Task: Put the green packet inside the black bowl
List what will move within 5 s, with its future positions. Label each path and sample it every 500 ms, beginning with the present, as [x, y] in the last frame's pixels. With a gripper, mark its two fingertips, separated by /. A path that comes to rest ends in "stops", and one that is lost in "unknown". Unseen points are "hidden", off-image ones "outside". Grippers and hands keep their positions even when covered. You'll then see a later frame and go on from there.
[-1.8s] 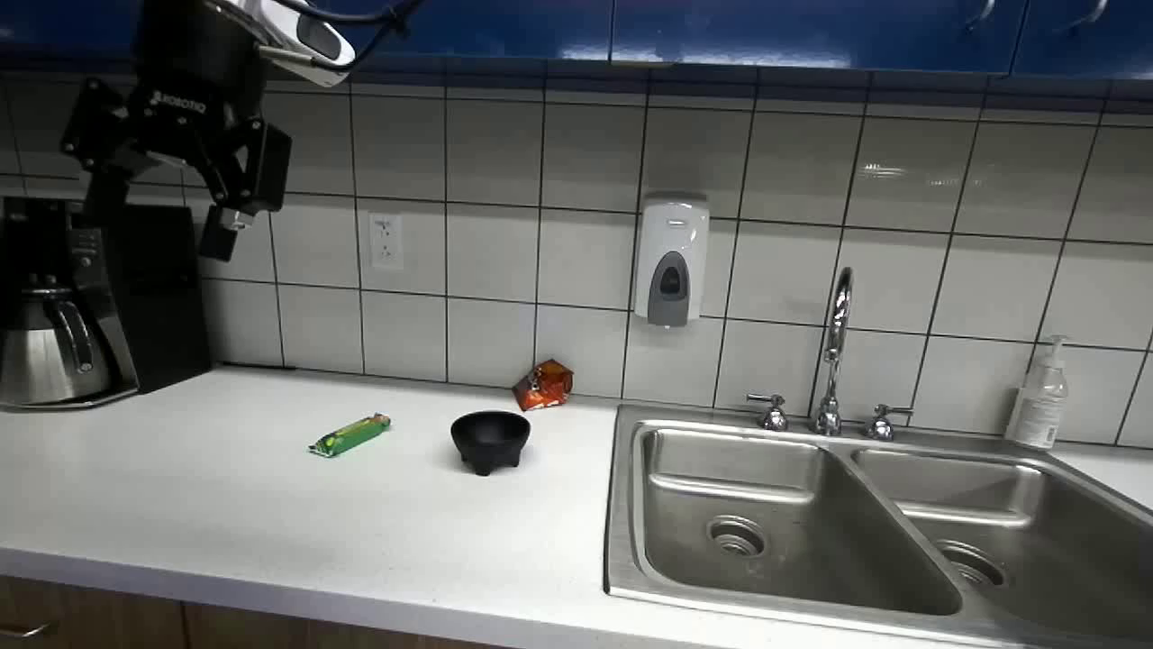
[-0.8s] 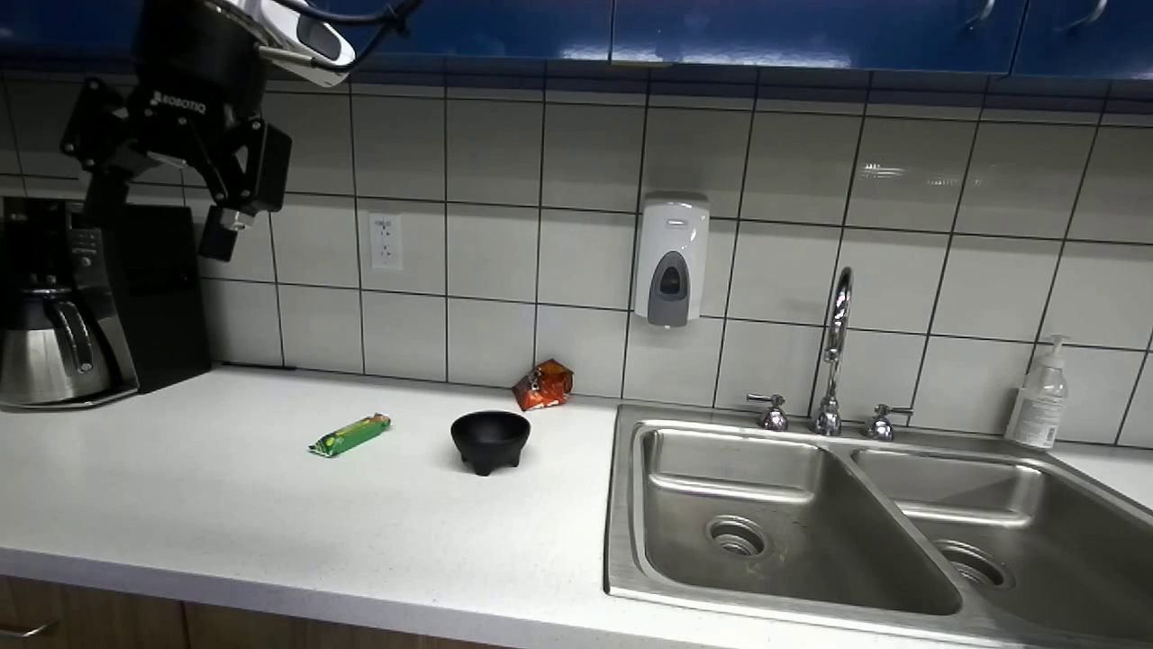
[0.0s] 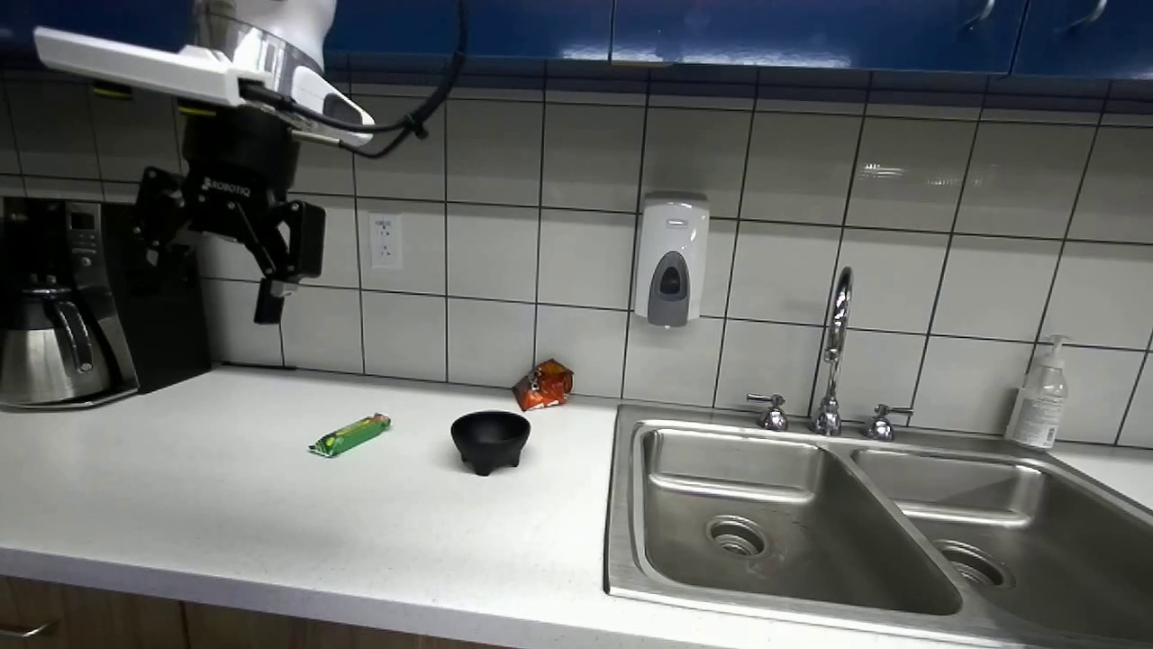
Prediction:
gripper: [266, 320]/[170, 298] [314, 370]/[230, 353] [334, 396]/[256, 385] [356, 404]/[287, 395] [361, 400]/[299, 391] [359, 415]/[302, 406] [365, 425]/[313, 416] [364, 426]/[316, 417] [370, 431]/[324, 420] stops

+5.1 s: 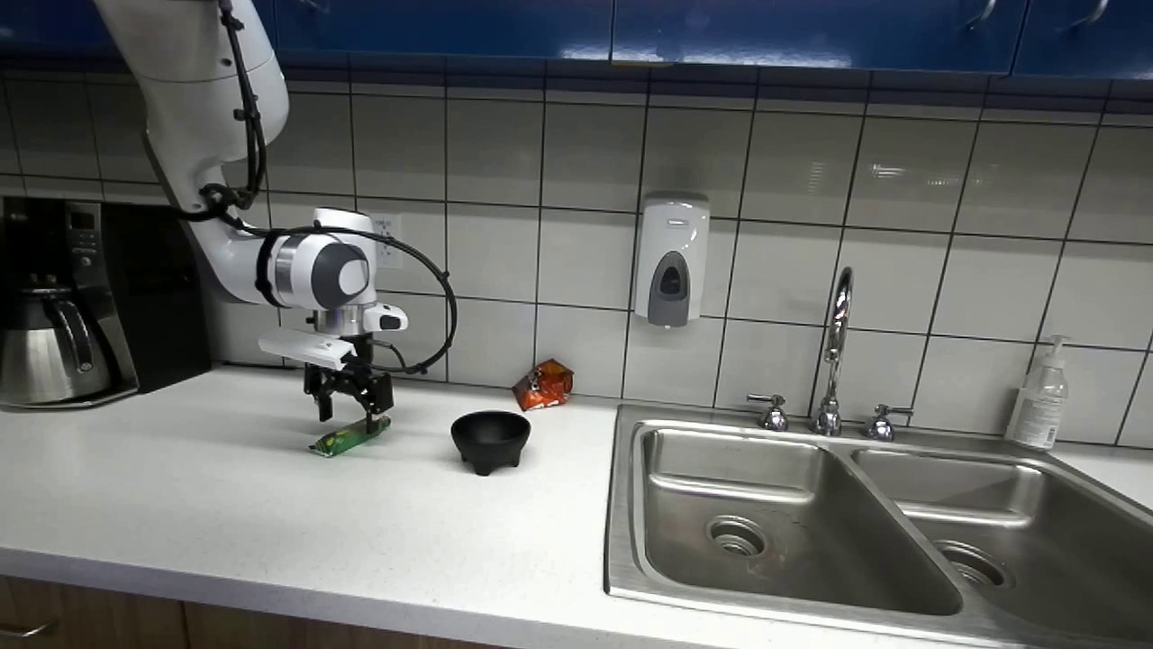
green packet: [349, 434] [349, 434] [349, 434] [349, 434] [349, 434] [352, 430] [360, 421] [374, 412] [395, 405] [425, 399] [444, 407]
gripper: [372, 431]/[327, 421] [372, 432]/[327, 421] [372, 436]/[327, 426] [373, 442]/[328, 432] [364, 442]/[343, 436] [363, 439]/[344, 435] [371, 425]/[352, 420] [386, 418]/[367, 414] [404, 410]/[385, 404] [443, 405]/[425, 399] [469, 414]/[453, 407]

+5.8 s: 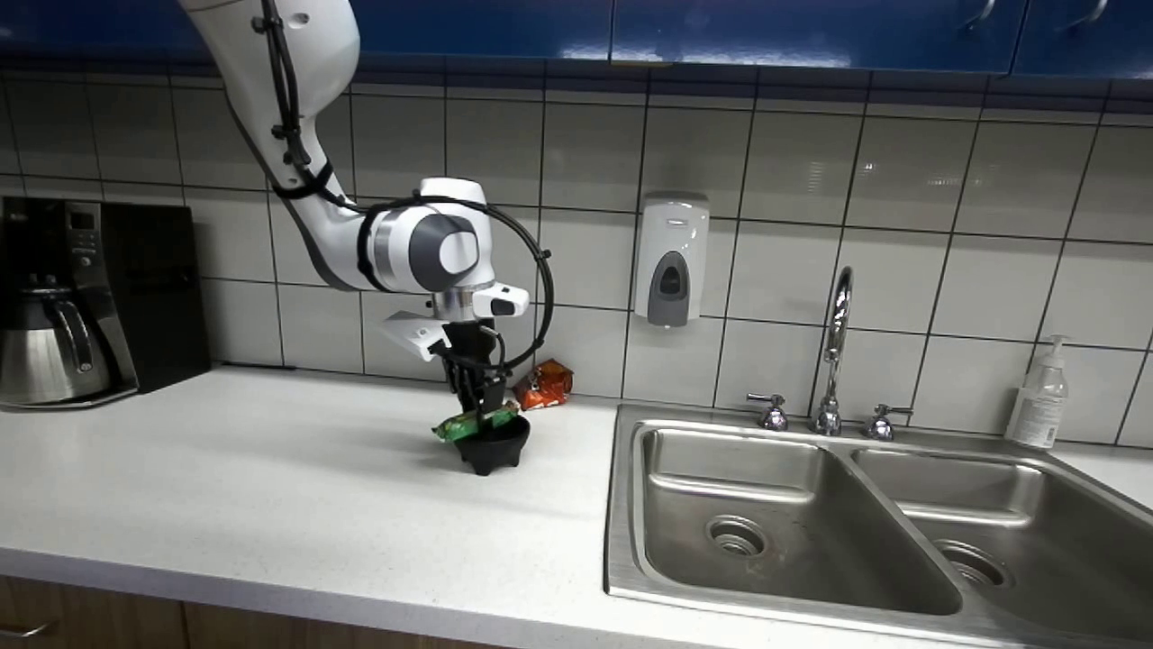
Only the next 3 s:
gripper: [486, 433]/[471, 424] [493, 431]/[463, 413] [488, 424]/[456, 404] [455, 410]/[420, 390] [434, 416]/[398, 395] [411, 419]/[372, 398] [398, 422]/[358, 401]

